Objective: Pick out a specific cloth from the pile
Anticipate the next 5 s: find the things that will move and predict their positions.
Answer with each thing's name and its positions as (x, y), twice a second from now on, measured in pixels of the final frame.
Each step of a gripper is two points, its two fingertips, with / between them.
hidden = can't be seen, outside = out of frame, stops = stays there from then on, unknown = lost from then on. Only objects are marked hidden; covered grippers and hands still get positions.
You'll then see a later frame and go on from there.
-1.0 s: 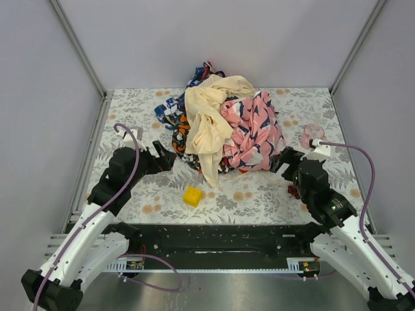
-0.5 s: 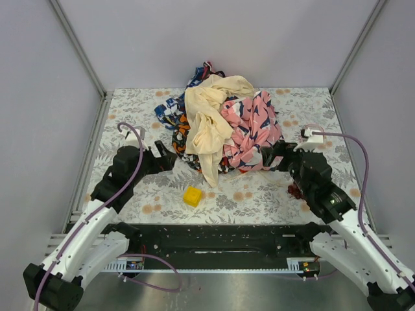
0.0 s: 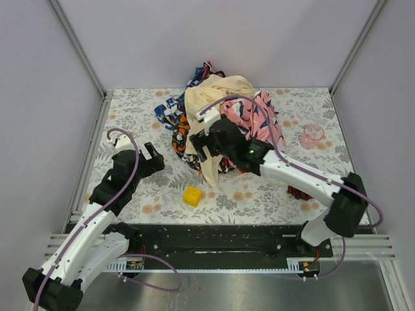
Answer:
orange cloth: hidden hidden hidden (225, 139) (228, 139) (231, 141) (233, 142) (233, 148) (218, 137) (186, 91) (156, 120)
cream cloth: (210, 117) (209, 114) (209, 110) (217, 88) (240, 69) (244, 71) (244, 71) (244, 73) (246, 78) (246, 79) (247, 83)
pink patterned cloth: (253, 132) (251, 129) (251, 128) (259, 119) (279, 119) (284, 122) (284, 122) (284, 126) (276, 134) (276, 139) (277, 139)
black and orange camouflage cloth: (198, 143) (197, 138) (196, 134) (200, 115) (222, 101) (231, 102) (231, 103) (231, 104) (235, 104) (234, 114) (227, 114)
left gripper: (147, 144)/(163, 159) (142, 146)/(158, 162) (141, 146)/(158, 162) (144, 145)/(160, 160) (173, 137)/(185, 152) (221, 121)/(227, 138) (234, 122)/(239, 136) (230, 135)/(232, 140) (223, 115)/(224, 119) (182, 65)/(182, 71) (151, 97)/(153, 102)
right gripper: (203, 160)/(193, 137) (185, 173)/(181, 155) (180, 162)/(177, 153) (187, 116)/(189, 111) (231, 83)/(233, 80) (242, 94)/(245, 93) (243, 98)/(246, 97) (243, 102)/(246, 100) (243, 105)/(245, 104) (244, 108)/(248, 105) (246, 113)/(255, 100)

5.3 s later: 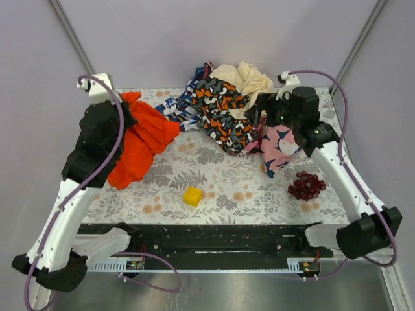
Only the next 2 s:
orange cloth: (137, 139) (114, 167) (123, 178) (125, 182) (127, 182)
left gripper: (132, 117)/(134, 122) (125, 131)/(127, 136) (132, 136)/(138, 146) (123, 136)/(141, 152) (112, 133)/(137, 150)
right gripper: (247, 116)/(259, 97) (259, 153)/(269, 135) (266, 166)/(273, 149) (268, 169)/(278, 148) (269, 170)/(281, 148)

